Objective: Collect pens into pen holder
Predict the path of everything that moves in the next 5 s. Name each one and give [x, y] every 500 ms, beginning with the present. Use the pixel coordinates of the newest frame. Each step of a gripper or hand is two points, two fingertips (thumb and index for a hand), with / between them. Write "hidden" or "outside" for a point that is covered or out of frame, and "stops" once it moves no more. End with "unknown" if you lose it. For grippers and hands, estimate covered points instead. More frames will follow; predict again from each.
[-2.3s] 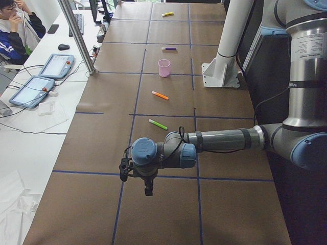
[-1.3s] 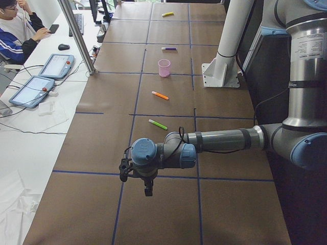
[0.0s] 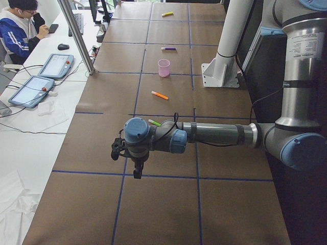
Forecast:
hand on the left: [33, 16]/[32, 12] [32, 12]/[31, 9] [32, 8]/[30, 5] [31, 6]/[29, 2] stops
hand on the right: [48, 31]/[49, 27] [43, 29]/[43, 26] [38, 27]/[37, 24] [34, 26]/[32, 23] [30, 26]/[28, 23] [30, 26]/[27, 23] [30, 26]/[28, 23] [31, 27]/[29, 23] [46, 27]/[49, 24] [50, 29]/[54, 26] [49, 30]/[51, 28]
robot's left gripper: [136, 161]/[142, 144] [133, 135]/[141, 122] [140, 123]/[146, 112] [145, 122]/[150, 112] [148, 123]/[153, 113] [148, 125]/[154, 115] [149, 126]/[154, 117] [150, 126]/[154, 118] [150, 125]/[154, 119] [151, 125]/[154, 119] [153, 124]/[154, 122]

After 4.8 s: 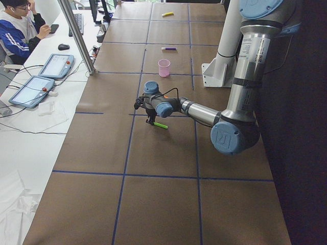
green highlighter pen: [159, 125] [158, 111] [157, 98] [157, 81] [156, 64] [157, 57] [159, 57] [161, 58] [162, 61] [162, 65] [163, 67]
hand on the right: [49, 30]/[51, 28] [49, 30]/[51, 28] [49, 30]/[51, 28] [50, 31]/[52, 28] [52, 31]/[54, 28] [52, 31]/[54, 28] [51, 30]/[53, 27] [50, 29]/[53, 26] [51, 28]/[55, 25] stops
robot's left gripper: [152, 124]/[154, 122] [154, 121]/[155, 119] [152, 102]/[153, 100] [144, 77]/[146, 75] [143, 57]/[145, 55] [156, 47]/[157, 46] [154, 47]/[156, 46] [153, 51]/[155, 49] [154, 54]/[155, 53] [154, 57]/[157, 53] [154, 54]/[161, 46]

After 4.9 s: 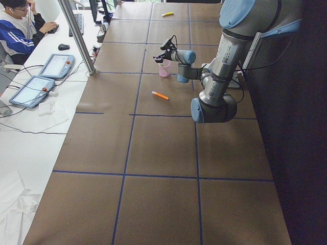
hand on the right: [53, 28]/[58, 24] [51, 28]/[55, 26] [49, 29]/[52, 27] [48, 30]/[50, 27] [48, 31]/[49, 28] [47, 32]/[49, 29] [47, 32]/[49, 29] [47, 32]/[49, 29] [47, 32]/[49, 29] stops
robot's left gripper: [154, 57]/[161, 48] [151, 52]/[159, 43] [143, 55]/[150, 46] [139, 62]/[145, 53] [140, 66]/[146, 57] [140, 66]/[146, 57] stops
robot's right gripper: outside [162, 0]/outside [163, 3]/[162, 0] [165, 7]/[163, 4] [166, 10]/[164, 6] [166, 12]/[163, 8] [166, 13]/[162, 9] [165, 14]/[162, 10] [164, 15]/[161, 11] [164, 15]/[161, 13] [163, 15]/[162, 14]

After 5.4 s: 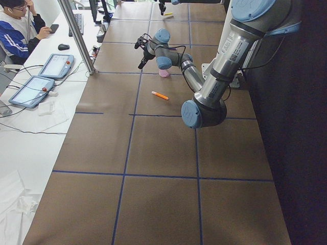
yellow highlighter pen: [167, 14] [163, 11] [160, 8] [156, 4] [155, 5] [159, 18] [162, 31] [163, 39] [163, 45] [160, 50] [159, 53]
robot's left gripper: [139, 68]/[145, 59] [140, 68]/[145, 59] [141, 73]/[146, 64] [144, 79]/[149, 70] [146, 84]/[151, 75] [145, 88]/[151, 79] [144, 88]/[150, 79] [145, 91]/[150, 82] [145, 93]/[150, 84] stops
robot's right gripper: [162, 15]/[162, 14] [159, 12]/[158, 12] [153, 6]/[153, 6] outside outside [146, 6]/[146, 6] [152, 21]/[152, 21] [160, 35]/[160, 34] [157, 37]/[157, 37] [153, 43]/[153, 43] [152, 46]/[152, 46]

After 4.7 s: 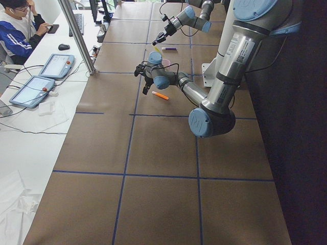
yellow highlighter pen: [158, 52] [159, 54] [160, 57] [161, 58] hidden hidden hidden hidden hidden hidden hidden
robot's left gripper: [145, 94]/[151, 85] [145, 95]/[150, 85] [145, 95]/[150, 86] [144, 96]/[149, 87] [144, 96]/[149, 87] [144, 96]/[149, 87] [148, 94]/[152, 84] [150, 93]/[155, 84] [154, 96]/[158, 88] [155, 97]/[159, 89] [156, 98]/[159, 91]
robot's right gripper: [152, 44]/[152, 44] [152, 47]/[152, 46] [153, 50]/[153, 49] [155, 52]/[155, 52] [157, 53]/[157, 52] [159, 53]/[158, 48] [156, 49]/[155, 45] [152, 41]/[153, 37] [151, 36]/[153, 30] stops

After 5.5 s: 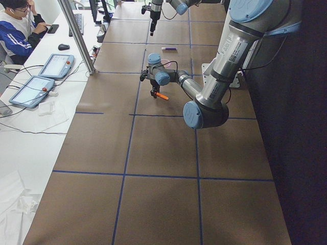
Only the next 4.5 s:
orange highlighter pen: [160, 95] [161, 94] [162, 90] [159, 77] [158, 68] [160, 66] [162, 64] [161, 65] [162, 67] [163, 68]
hand on the right: [46, 28]/[52, 26] [46, 28]/[52, 26] [46, 28]/[52, 25] [46, 28]/[51, 25] [44, 27]/[48, 24] [38, 24]/[38, 20] [32, 22]/[29, 17] [42, 27]/[44, 24] [46, 28]/[51, 26] [47, 27]/[53, 24]
robot's left gripper: [155, 98]/[158, 92] [157, 95]/[158, 93] [157, 89]/[158, 88] [154, 76]/[155, 74] [148, 57]/[149, 55] [152, 49]/[154, 47] [157, 52]/[158, 50] [155, 53]/[156, 51] [154, 55]/[155, 54] [156, 56]/[157, 55]
robot's right gripper: [151, 35]/[153, 30] [151, 35]/[153, 30] [152, 35]/[154, 30] [155, 37]/[157, 31] [159, 38]/[160, 32] [159, 39]/[159, 33] stops

